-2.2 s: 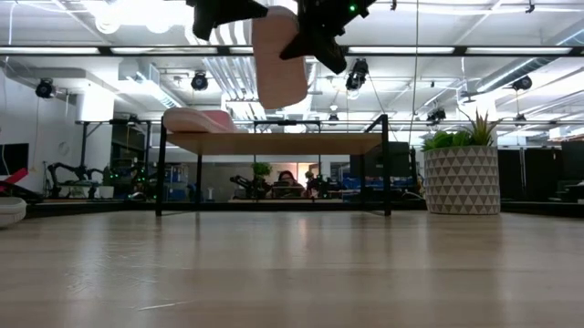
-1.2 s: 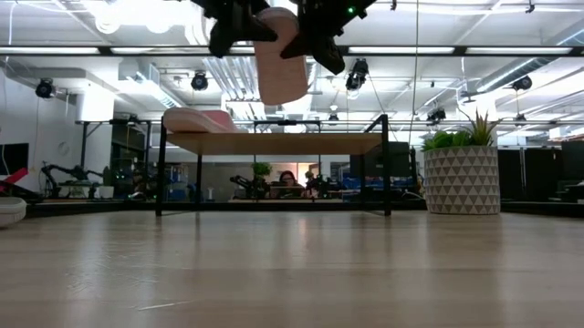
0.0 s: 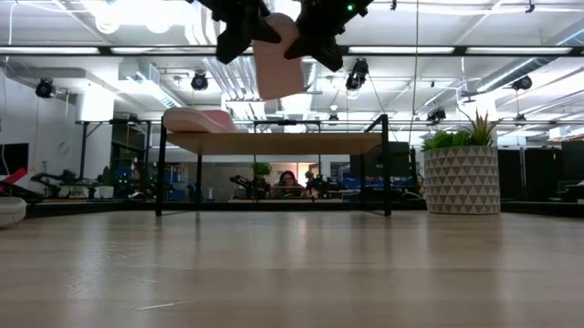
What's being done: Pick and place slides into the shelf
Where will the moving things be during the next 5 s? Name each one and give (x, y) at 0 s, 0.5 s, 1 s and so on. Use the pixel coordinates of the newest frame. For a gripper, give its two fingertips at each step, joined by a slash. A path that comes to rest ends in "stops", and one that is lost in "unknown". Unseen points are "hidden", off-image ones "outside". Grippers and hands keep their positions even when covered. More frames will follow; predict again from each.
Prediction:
pink slide sandal: (278, 56) (258, 71) (251, 94) (253, 104) (249, 113) (247, 116) (248, 118) stops
robot's left gripper: (274, 32)/(274, 36) (251, 45)/(251, 50) (249, 82)/(248, 86) (250, 93)/(249, 98) (244, 104)/(243, 109) (244, 101)/(242, 118) (246, 104)/(245, 119) (246, 99)/(243, 114) (239, 43)/(241, 55) (250, 77)/(249, 88) (253, 108)/(250, 119)
robot's right gripper: (289, 55)/(289, 45) (303, 20)/(309, 10) (315, 5)/(320, 1) (314, 9)/(320, 4) (314, 10)/(320, 5) (314, 10)/(320, 5) (314, 10)/(320, 5) (314, 10)/(320, 5) (314, 10)/(320, 5) (317, 15)/(322, 11) (319, 20)/(323, 16)

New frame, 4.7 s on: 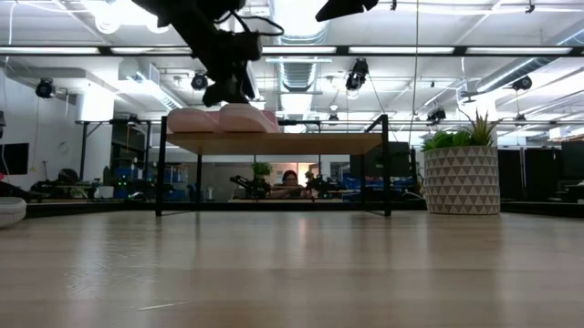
robot's left gripper: (250, 96)/(248, 108) (254, 107)/(252, 119) (253, 113)/(252, 120) (251, 115)/(251, 116) (251, 113)/(251, 113) (251, 110)/(251, 112) (252, 92)/(251, 102) (254, 94)/(253, 104) (249, 95)/(249, 105) (248, 98)/(249, 107) (245, 105)/(245, 113)
robot's right gripper: (319, 19)/(323, 14) (320, 23)/(324, 18) (322, 25)/(325, 20) (322, 25)/(325, 20) (322, 25)/(325, 20) (323, 27)/(326, 22) stops

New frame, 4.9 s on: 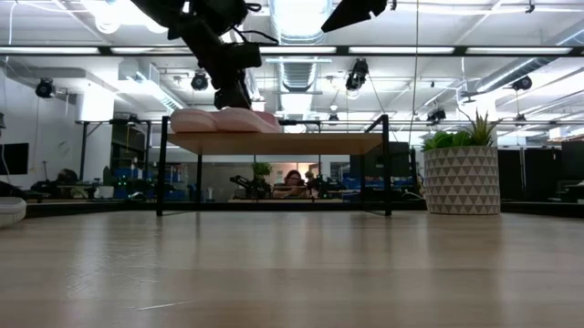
robot's left gripper: (247, 104)/(247, 112) (245, 76)/(246, 80) outside (159, 10)/outside (126, 4)/outside (105, 96)/(104, 75) (13, 139)/(16, 117) outside outside outside outside
robot's right gripper: (325, 30)/(328, 26) (324, 30)/(328, 26) (321, 22)/(327, 22) outside outside outside outside outside outside (330, 1)/(328, 3) (331, 4)/(329, 5)

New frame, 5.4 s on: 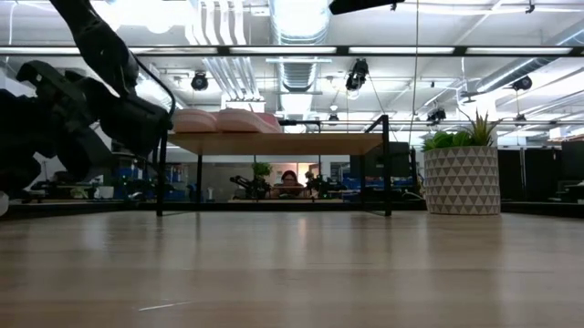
white slide sandal: (0, 204) hidden hidden hidden hidden hidden hidden hidden hidden hidden (87, 188)
robot's left gripper: outside outside outside outside outside outside outside outside outside (74, 133)/(74, 133) (162, 140)/(162, 140)

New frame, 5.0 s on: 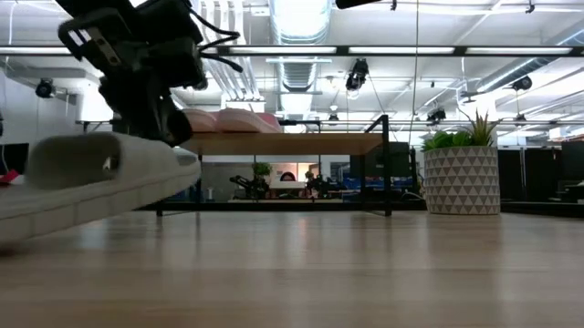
white slide sandal: (87, 188) (106, 201) (109, 206) (109, 206) (109, 206) (109, 206) (110, 205) (111, 198) (113, 168) (128, 132) (167, 83)
robot's left gripper: (162, 140)/(162, 140) (194, 139)/(193, 139) (173, 101)/(173, 101) (172, 99)/(172, 99) (166, 128)/(149, 135) (152, 148)/(133, 157) (160, 160)/(144, 174) (160, 180)/(148, 194) (159, 157)/(158, 157) (181, 119)/(181, 119) (201, 63)/(201, 63)
robot's right gripper: (338, 6)/(341, 6) (339, 6)/(341, 7) (338, 6)/(341, 7) (338, 5)/(341, 8) (338, 5)/(341, 8) (338, 6)/(341, 8) (338, 6)/(341, 8) (338, 5)/(341, 8) (338, 6)/(341, 8) (338, 6)/(341, 8) outside

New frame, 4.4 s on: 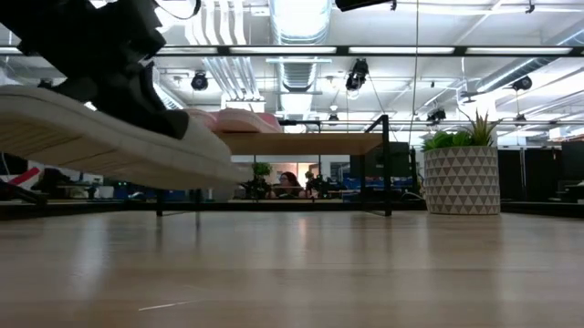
white slide sandal: (120, 141) (159, 93) (198, 44) (206, 40) (204, 32) (203, 13) (208, 7) (274, 9) (296, 8) (292, 15) (294, 15)
robot's left gripper: (175, 128)/(175, 128) (198, 76)/(198, 76) (210, 18)/(210, 18) (228, 18)/(228, 18) outside outside outside outside outside outside outside/(257, 17)
robot's right gripper: (338, 6)/(341, 8) outside outside outside (318, 29)/(311, 7) (310, 13)/outside (307, 3)/(306, 1) (335, 8)/(335, 6) (358, 7)/(359, 5) (353, 21)/(354, 20) (352, 21)/(352, 20)

